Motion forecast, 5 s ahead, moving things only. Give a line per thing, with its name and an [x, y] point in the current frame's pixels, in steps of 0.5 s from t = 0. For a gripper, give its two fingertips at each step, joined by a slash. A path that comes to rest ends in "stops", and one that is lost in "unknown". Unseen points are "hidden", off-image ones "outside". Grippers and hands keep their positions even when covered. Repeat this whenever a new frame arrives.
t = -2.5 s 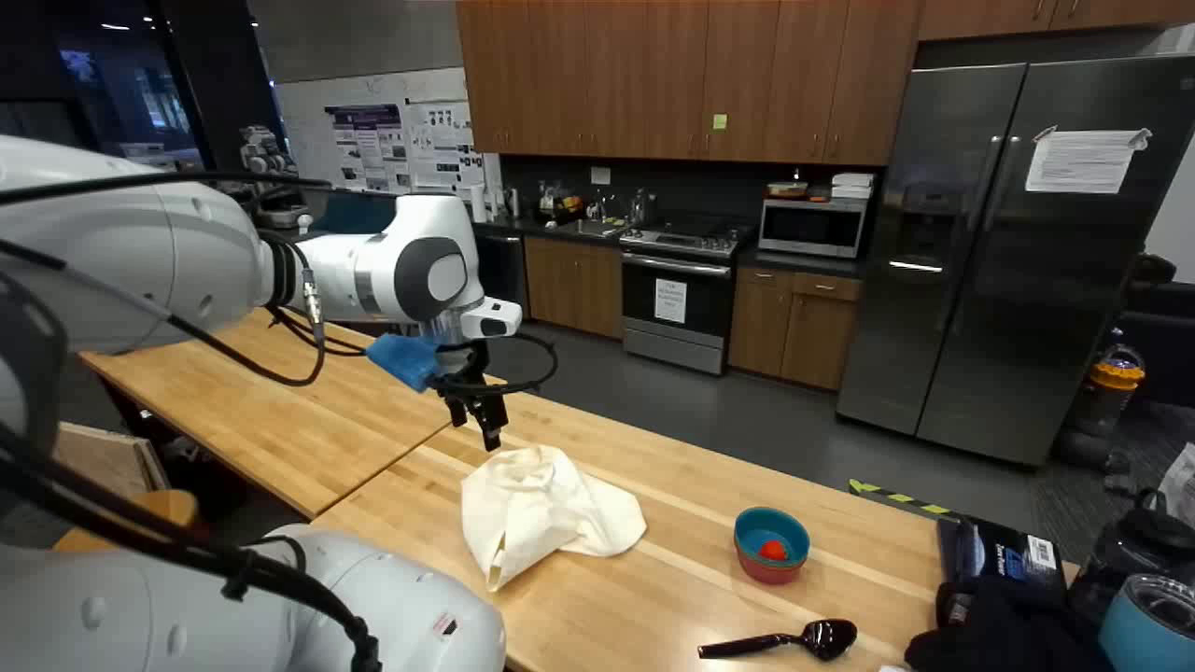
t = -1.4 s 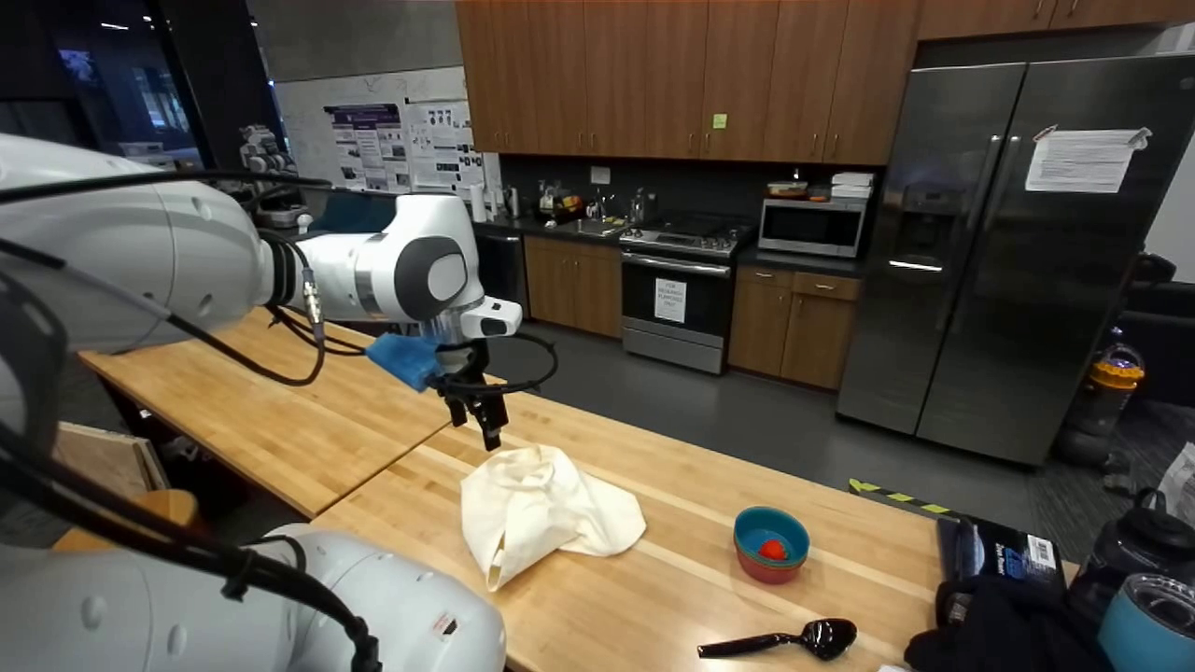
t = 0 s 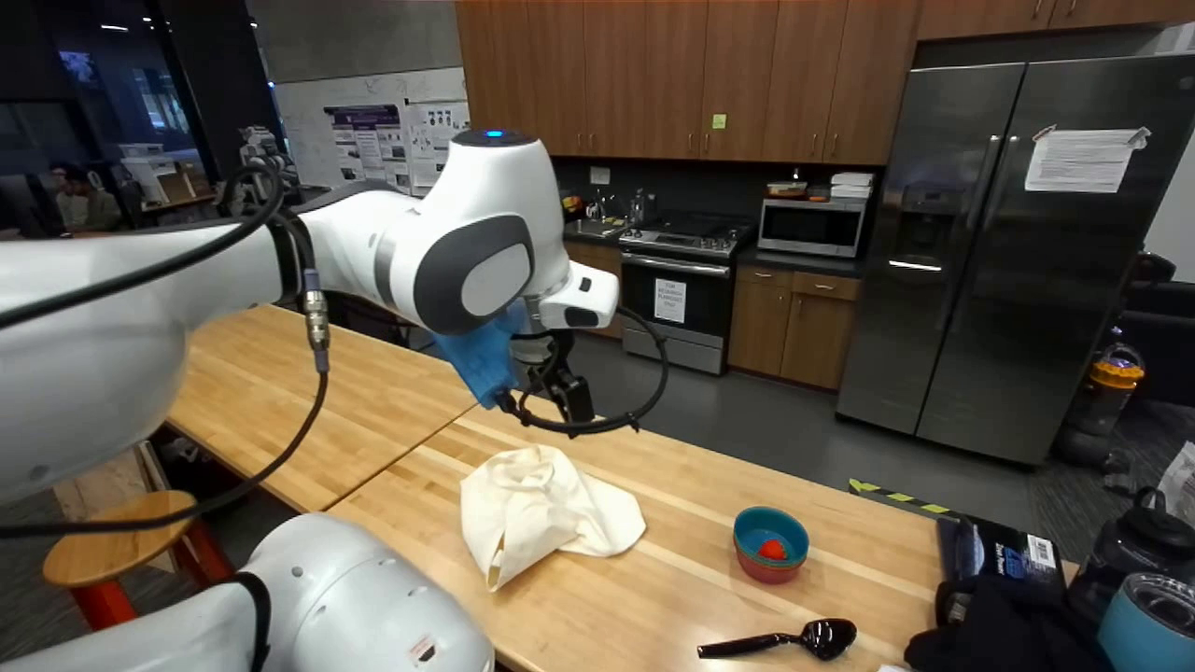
gripper: [583, 435]/[548, 394] [615, 455]/[576, 406] [616, 448]/[576, 402] [642, 433]/[600, 391] [669, 426]/[625, 387] [683, 429]/[638, 390] [689, 431]/[642, 394] [690, 431]/[643, 394] [690, 439]/[645, 400] [713, 442]/[667, 404] [736, 450]/[687, 419]

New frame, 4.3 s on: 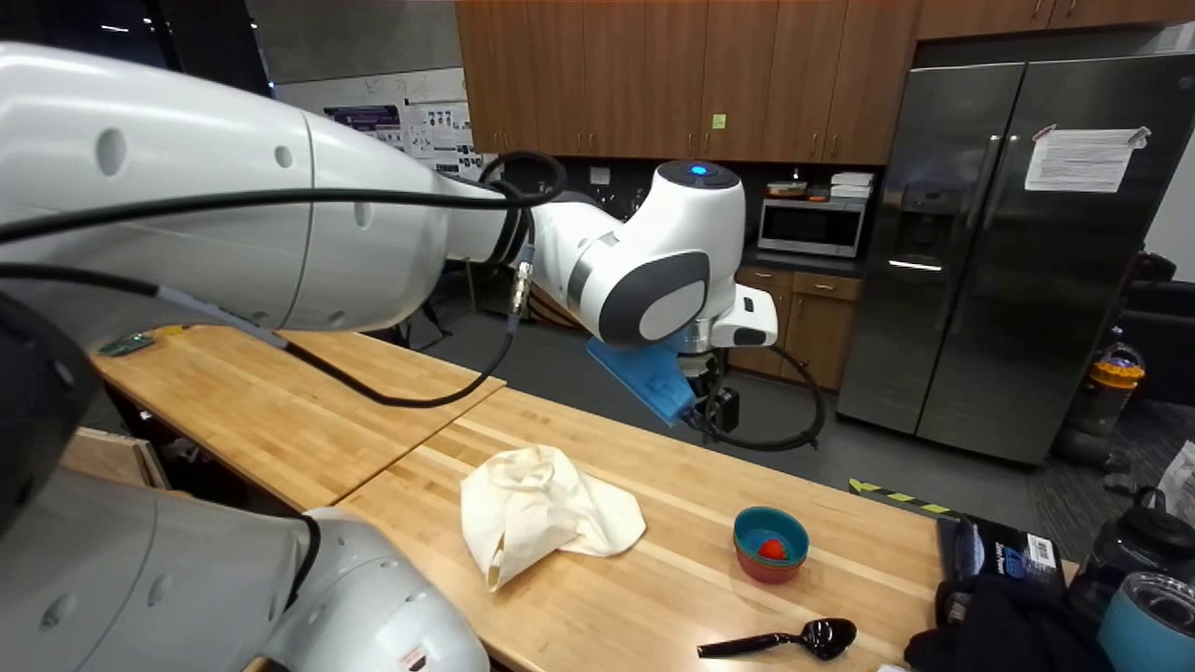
gripper: [707, 440]/[662, 401] [726, 448]/[678, 415] [756, 451]/[706, 424] [760, 472]/[712, 447] [756, 488]/[709, 464] [753, 497]/[706, 473] [755, 498]/[709, 474] [781, 497]/[734, 474] [786, 494]/[741, 471] [770, 492]/[726, 468] [768, 520]/[726, 492]

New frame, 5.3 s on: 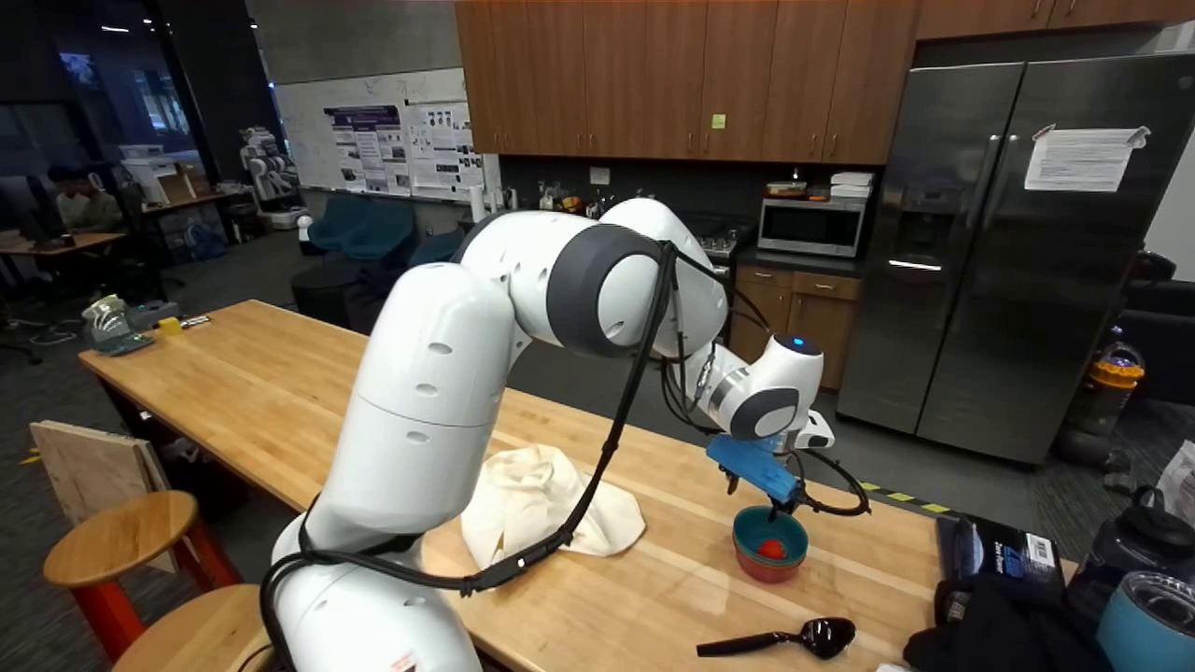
blue bowl: [771, 539] [769, 536] [789, 531] [793, 533] [796, 535] [797, 537] [804, 530] [818, 509] [811, 484] [772, 458] [718, 437]
red toy strawberry: [773, 551] [775, 547] [799, 537] [801, 535] [809, 541] [803, 554] [813, 547] [826, 525] [822, 497] [784, 469] [729, 444]
green bowl: [771, 543] [769, 540] [789, 534] [793, 536] [795, 538] [795, 541] [800, 543] stops
red bowl: [769, 551] [769, 547] [787, 542] [791, 544] [794, 546] [794, 549] [798, 551] [805, 557] stops
gripper: [770, 519]/[732, 494] [760, 511]/[745, 501] [760, 508]/[757, 507] [763, 508]/[761, 506] [766, 507]/[764, 506] [768, 513]/[765, 512] [775, 510]/[772, 509] [788, 482]/[785, 481] [782, 464]/[779, 464] [743, 441]/[740, 441] [691, 423]/[689, 423]

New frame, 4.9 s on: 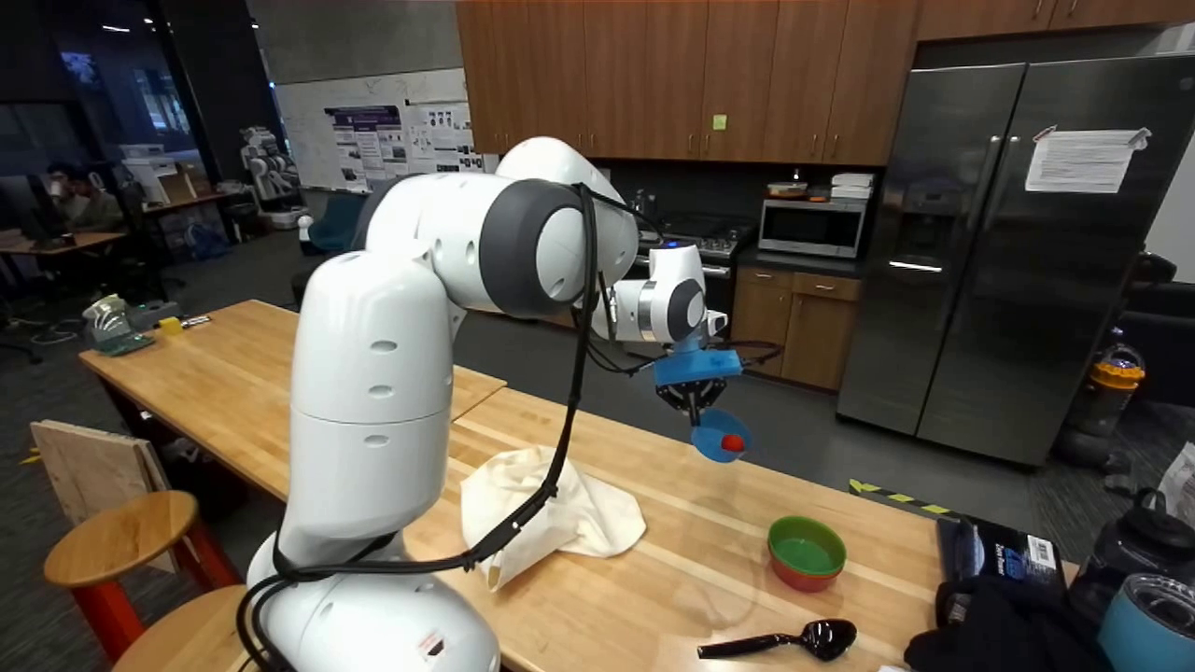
blue bowl: [721, 437] [698, 438] [674, 437] [662, 450] [674, 458] [683, 466] [678, 470] [673, 472] stops
red toy strawberry: [732, 444] [708, 444] [683, 438] [671, 450] [683, 458] [691, 466] [681, 470] [669, 472] [656, 473] stops
gripper: [696, 423]/[693, 424] [675, 426]/[673, 426] [650, 421]/[648, 421] [647, 436]/[645, 436] [655, 447]/[653, 447] [668, 450]/[667, 451] [677, 444]/[672, 446] [690, 440]/[667, 448] [730, 419]/[691, 433] [754, 424]/[710, 435] [756, 434]/[711, 442]

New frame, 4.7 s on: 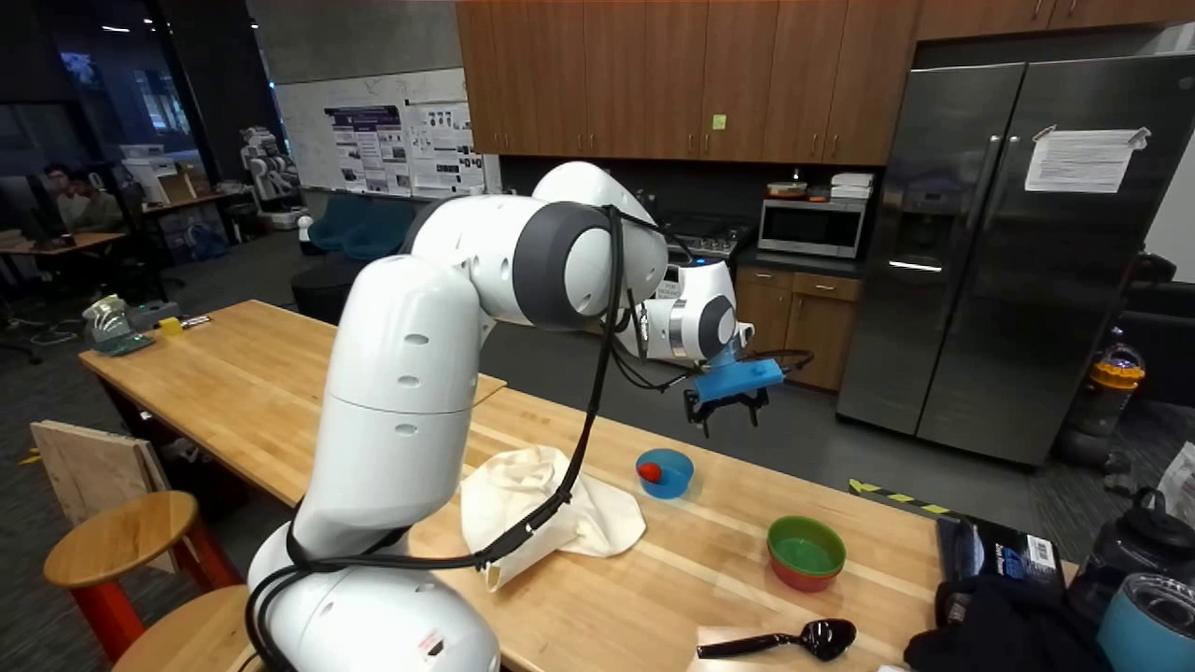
gripper: [752, 424]/[708, 435] [747, 454]/[702, 457] [735, 474]/[690, 472] [733, 465]/[689, 459] [706, 499]/[668, 478] [700, 570]/[668, 533] [696, 621]/[669, 572] [727, 659]/[700, 597] [727, 657]/[699, 595] [736, 665]/[708, 603] [772, 662]/[741, 600]

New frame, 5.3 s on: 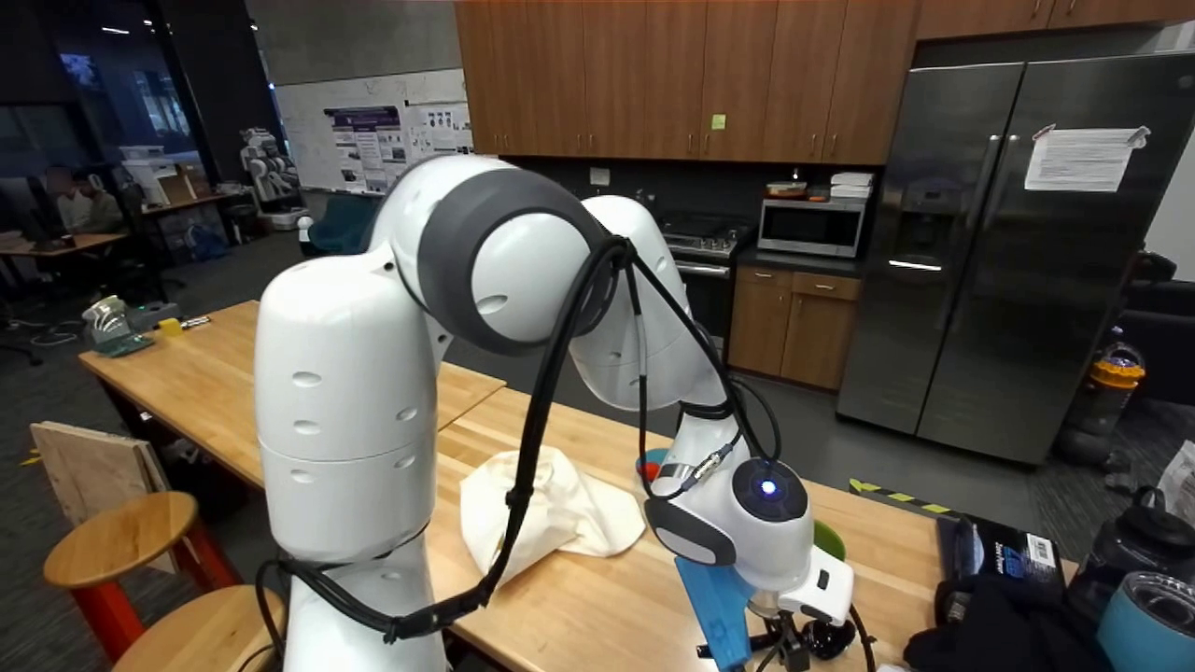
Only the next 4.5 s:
gripper: [784, 657]/[753, 596] outside/[758, 613] outside/[771, 641] [785, 658]/[784, 656] [783, 657]/[777, 645] [775, 637]/[751, 596] [761, 664]/[731, 603] [774, 664]/[741, 608] [802, 617]/[763, 571] [809, 609]/[771, 564]

